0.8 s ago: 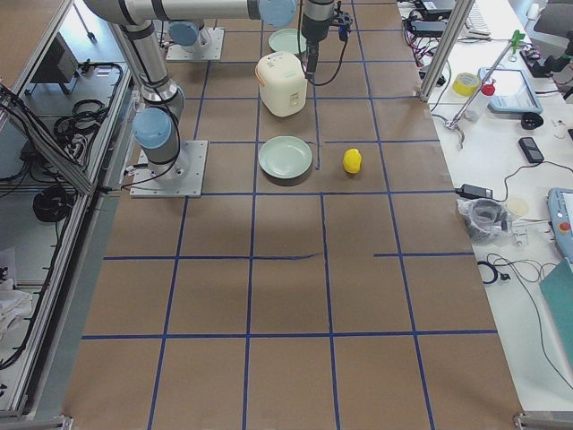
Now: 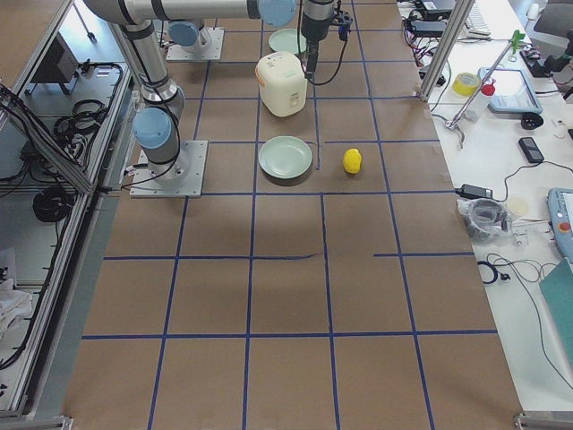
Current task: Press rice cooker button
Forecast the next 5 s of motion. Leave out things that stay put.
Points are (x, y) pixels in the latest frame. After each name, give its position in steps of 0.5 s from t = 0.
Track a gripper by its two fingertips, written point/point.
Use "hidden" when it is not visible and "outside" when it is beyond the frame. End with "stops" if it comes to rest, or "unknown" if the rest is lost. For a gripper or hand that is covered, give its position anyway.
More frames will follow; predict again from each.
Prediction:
black robot gripper: (310, 76)/(311, 74) (310, 76)/(311, 74) (310, 76)/(311, 74) (311, 75)/(312, 73) (308, 69)/(309, 67) (303, 62)/(304, 60) (300, 63)/(301, 61) (297, 65)/(298, 63) (295, 68)/(296, 66) (293, 71)/(294, 69) (291, 73)/(292, 72)

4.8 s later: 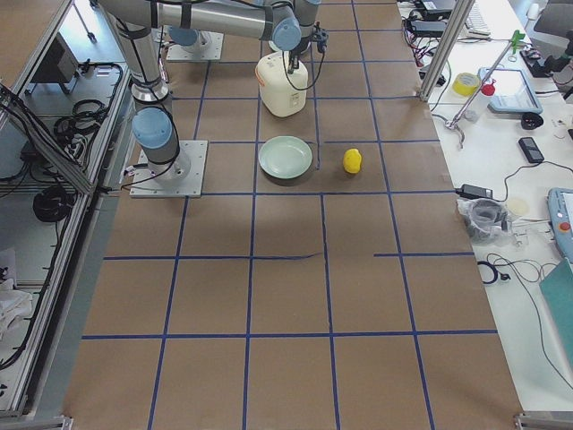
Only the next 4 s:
white rice cooker: (282, 84) (282, 84) (282, 84) (282, 80) (281, 73) stops
black robot gripper: (291, 73)/(292, 72) (291, 73)/(292, 71) (292, 73)/(293, 71) (295, 65)/(296, 63) (300, 49)/(301, 47) (309, 55)/(310, 53) (315, 68)/(316, 66) (314, 72)/(315, 70) (313, 75)/(314, 73)

